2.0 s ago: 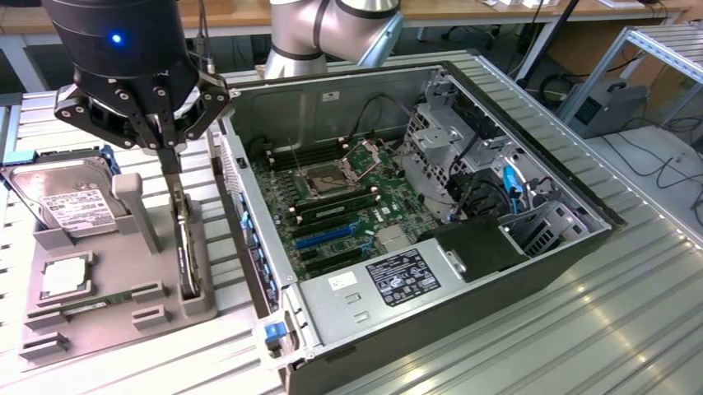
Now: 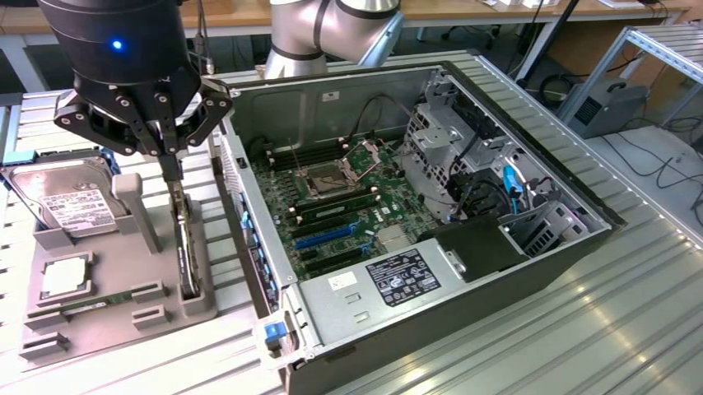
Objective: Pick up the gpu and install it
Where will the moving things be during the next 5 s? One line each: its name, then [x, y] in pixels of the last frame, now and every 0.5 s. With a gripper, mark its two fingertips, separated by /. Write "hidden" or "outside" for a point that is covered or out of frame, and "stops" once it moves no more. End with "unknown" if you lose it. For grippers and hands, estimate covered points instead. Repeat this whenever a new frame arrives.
gripper: [174, 174]/[174, 174] [174, 174]/[174, 174] [182, 173]/[167, 175] [195, 169]/[151, 176] [197, 168]/[149, 176] [197, 169]/[149, 177] [195, 170]/[146, 178] stops

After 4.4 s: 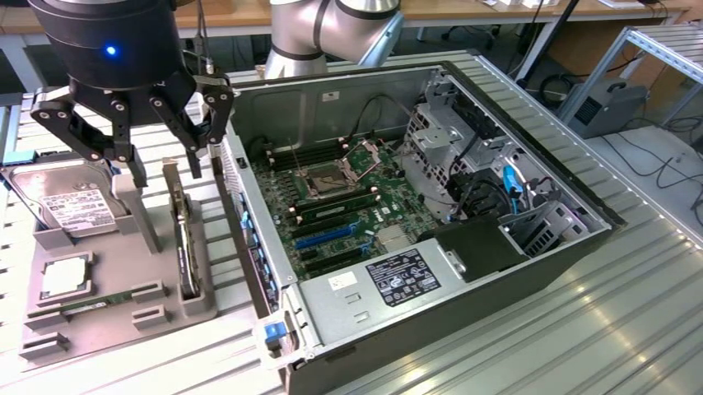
gripper: [194, 172]/[145, 180] [192, 172]/[144, 181] [185, 175]/[136, 184] [180, 177]/[131, 185] [179, 178]/[131, 186] [180, 179]/[133, 187] [180, 181]/[133, 189] [181, 183]/[134, 191] stops

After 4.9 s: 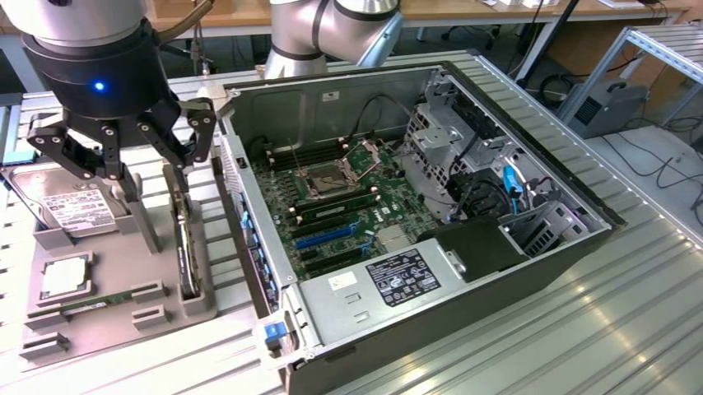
gripper: [182, 187]/[136, 195] [182, 188]/[136, 196] [182, 189]/[137, 197] [183, 190]/[137, 199] [183, 192]/[138, 200] [184, 193]/[139, 201] [184, 195]/[139, 203] stops

